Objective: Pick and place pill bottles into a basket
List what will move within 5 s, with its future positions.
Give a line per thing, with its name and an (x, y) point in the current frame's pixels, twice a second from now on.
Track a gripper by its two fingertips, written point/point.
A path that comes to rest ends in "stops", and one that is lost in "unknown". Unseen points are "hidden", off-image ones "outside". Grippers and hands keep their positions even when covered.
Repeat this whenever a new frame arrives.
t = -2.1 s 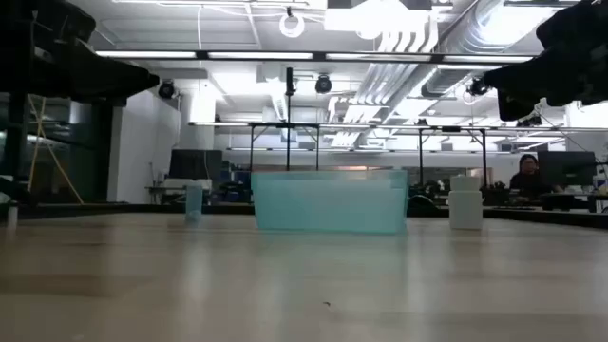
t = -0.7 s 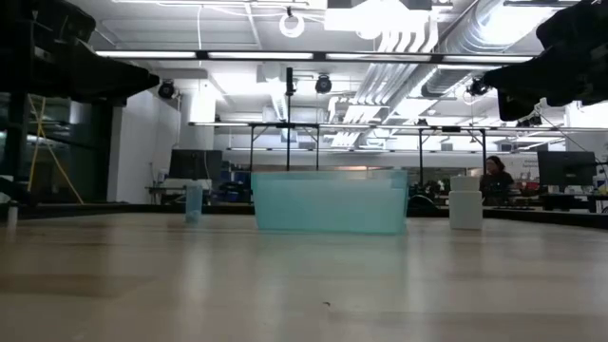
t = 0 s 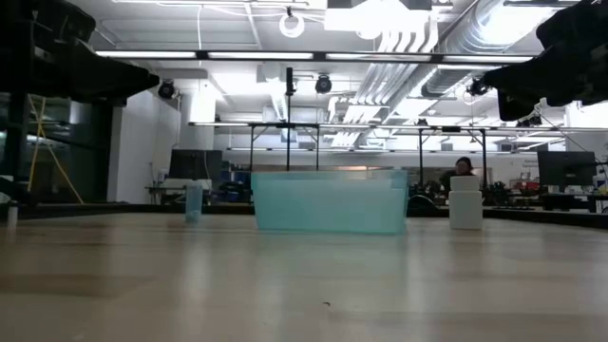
robot's left gripper: (159, 81)/(147, 73) (159, 81)/(147, 73) (159, 81)/(147, 73) (159, 81)/(147, 73) (159, 81)/(147, 73) (159, 81)/(147, 73) (160, 76)/(150, 63) (160, 71)/(151, 58) (161, 69)/(154, 55) (162, 70)/(156, 56) (163, 74)/(158, 61)
robot's right gripper: (488, 78)/(488, 78) (488, 78)/(488, 78) (488, 78)/(488, 78) (488, 78)/(488, 78) (488, 78)/(488, 78) (485, 75)/(485, 75) (478, 76)/(478, 76) (477, 48)/(471, 60) outside/(480, 20) (453, 17)/(451, 33) (440, 66)/(438, 78)

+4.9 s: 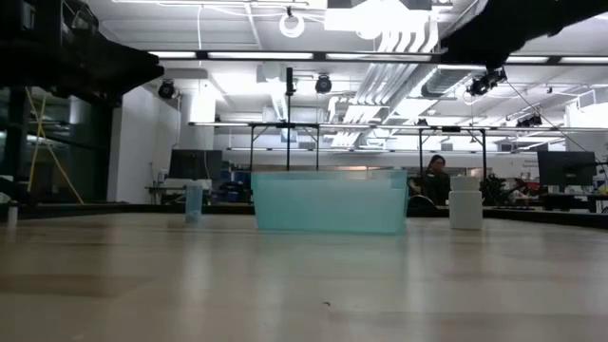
white pill bottle: (465, 202) (465, 202) (465, 202) (465, 202) (465, 202) (465, 202) (465, 202) (463, 202) (460, 201) (446, 186) (416, 151)
robot's right gripper: (440, 47)/(437, 60) (450, 105)/(443, 116) (445, 135)/(440, 140) (453, 161)/(452, 160) (457, 169)/(454, 167) (465, 199)/(460, 192) (466, 206)/(462, 197) (465, 205)/(461, 196) (464, 204)/(461, 197) (456, 199)/(453, 193) (419, 143)/(417, 140)

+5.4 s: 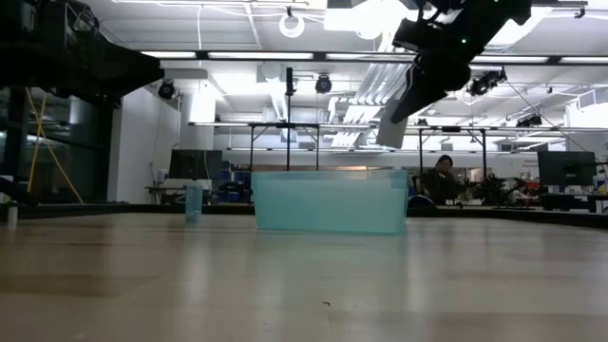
white pill bottle: (392, 123) (379, 159) (374, 190) (379, 205) stops
robot's right gripper: (391, 121)/(390, 120) (372, 146)/(374, 147) (378, 179)/(379, 178) (384, 183)/(385, 183) (384, 183)/(385, 183) (377, 179)/(380, 178) (334, 117)/(334, 121) (374, 116)/(363, 126) (456, 13)/(430, 57) outside outside/(544, 67)

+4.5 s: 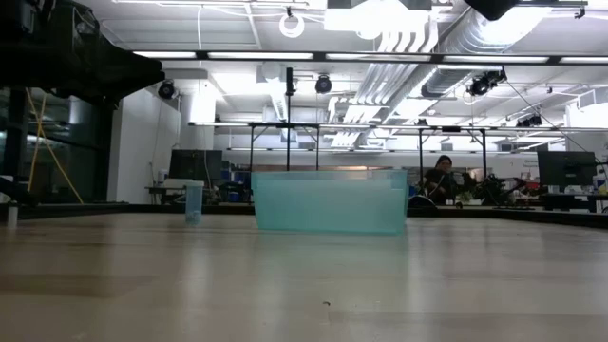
white pill bottle: hidden hidden hidden hidden hidden hidden hidden hidden (606, 201) (541, 194) (459, 158)
robot's right gripper: outside outside/(544, 67) outside outside outside outside outside outside outside/(601, 190) (551, 182)/(519, 181) (453, 142)/(436, 141)

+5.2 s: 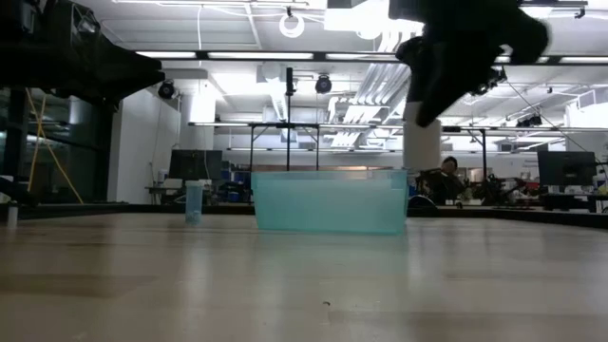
white pill bottle: (422, 136) (377, 143) (377, 165) (375, 186) (357, 191) (345, 200) hidden hidden hidden hidden hidden
robot's right gripper: (419, 125)/(407, 122) (371, 132)/(366, 131) (367, 145)/(364, 146) (371, 178)/(369, 178) (351, 169)/(350, 169) (335, 186)/(336, 184) (330, 181)/(334, 180) (330, 181)/(335, 180) (327, 145)/(333, 146) (402, 88)/(397, 93) (506, 75)/(495, 94)

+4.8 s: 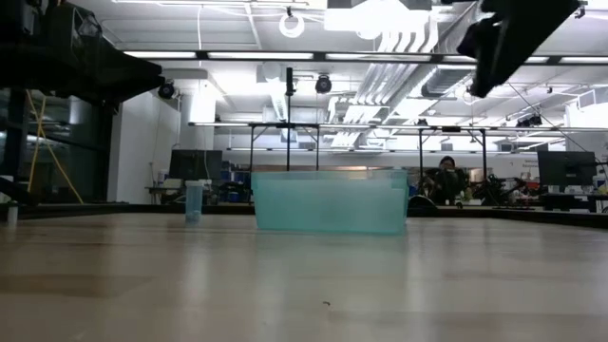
robot's right gripper: (496, 84)/(481, 95) (601, 127)/(588, 139) outside outside outside outside outside outside outside outside outside

